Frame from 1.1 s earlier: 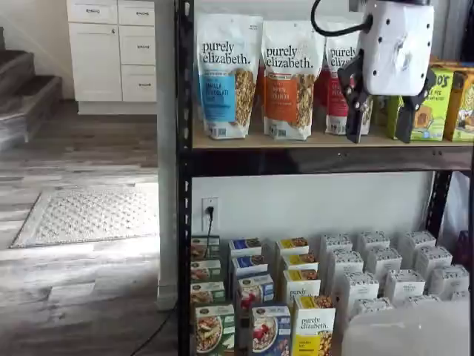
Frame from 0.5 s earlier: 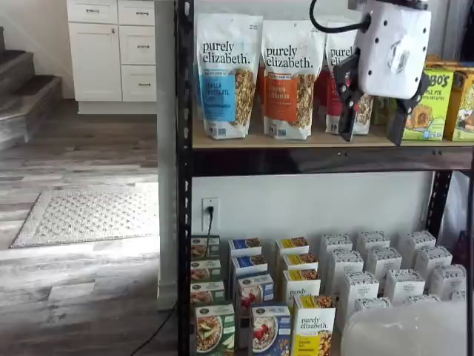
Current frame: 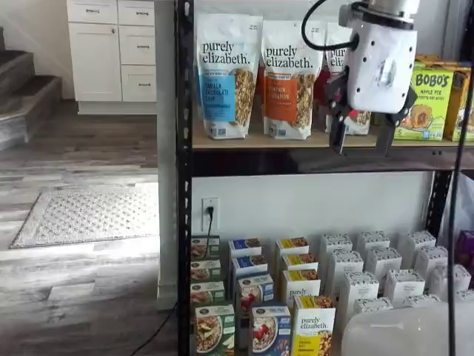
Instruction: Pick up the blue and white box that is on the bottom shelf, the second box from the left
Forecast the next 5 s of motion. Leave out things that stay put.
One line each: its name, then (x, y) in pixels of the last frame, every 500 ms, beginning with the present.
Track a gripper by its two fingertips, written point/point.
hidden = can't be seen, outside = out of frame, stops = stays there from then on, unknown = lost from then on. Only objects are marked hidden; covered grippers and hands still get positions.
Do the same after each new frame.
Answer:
white gripper with black fingers: (338, 154)/(384, 155) (325, 174)/(370, 175) (319, 197)/(363, 197) (314, 222)/(356, 221) (305, 244)/(345, 244) (296, 263)/(335, 262) (290, 274)/(328, 273) (285, 283)/(322, 281) (280, 292)/(316, 290) (272, 298)/(307, 296) (263, 304)/(297, 302)

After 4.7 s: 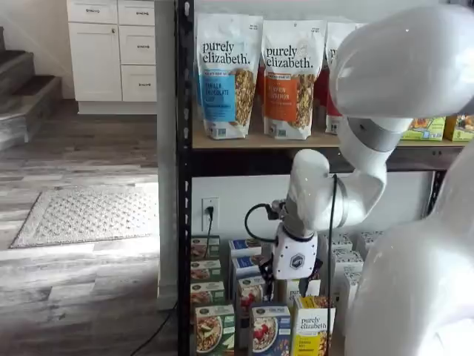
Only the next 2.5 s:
white gripper with black fingers: (268, 300)/(303, 298) (259, 307)/(293, 305) (255, 310)/(288, 308) (258, 314)/(289, 312) stops

